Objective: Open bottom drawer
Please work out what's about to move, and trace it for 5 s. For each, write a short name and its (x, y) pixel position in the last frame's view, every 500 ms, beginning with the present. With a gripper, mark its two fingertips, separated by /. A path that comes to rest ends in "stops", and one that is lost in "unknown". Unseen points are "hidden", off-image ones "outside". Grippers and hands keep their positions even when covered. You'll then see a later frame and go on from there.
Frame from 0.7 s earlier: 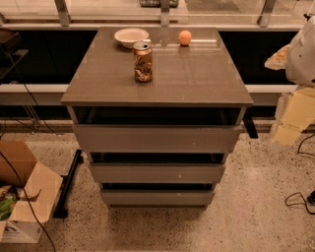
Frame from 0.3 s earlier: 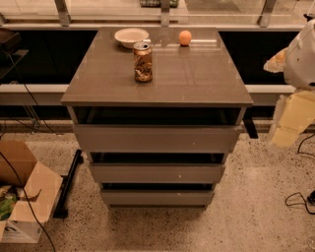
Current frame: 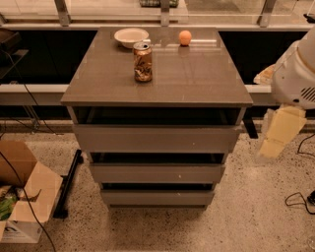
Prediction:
robot gripper with yellow fingers: (263, 160)/(254, 81) (249, 174)/(244, 104) (244, 179)/(241, 111) (227, 192)/(231, 126) (213, 206)/(222, 145) (207, 217)/(217, 164) (203, 221)/(215, 171) (198, 222)/(212, 174) (188, 221)/(205, 179) (181, 221)/(201, 186) (179, 220)/(200, 188)

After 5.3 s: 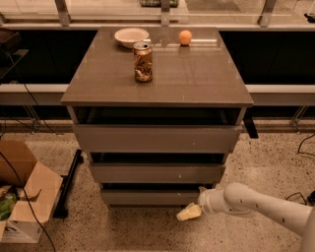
gray bottom drawer: (157, 196) (157, 196) (157, 196) (157, 196) (157, 197) (157, 199) (156, 204) (157, 202) (157, 202) (157, 203) (156, 206)
robot gripper with yellow fingers: (178, 218)/(199, 188) (176, 215)/(199, 189) (174, 212)/(197, 188) (173, 207)/(193, 187) (174, 204)/(188, 190) (175, 205)/(183, 197) (178, 210)/(183, 203) (176, 208)/(185, 198) (171, 213)/(190, 192) (175, 213)/(186, 199) (179, 216)/(183, 208)

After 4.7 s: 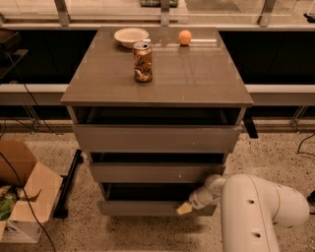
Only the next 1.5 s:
gray bottom drawer: (157, 203) (156, 207) (157, 209) (157, 211)
robot gripper with yellow fingers: (177, 212)/(183, 203) (179, 218)/(183, 211) (178, 226)/(186, 213) (176, 232)/(188, 213)

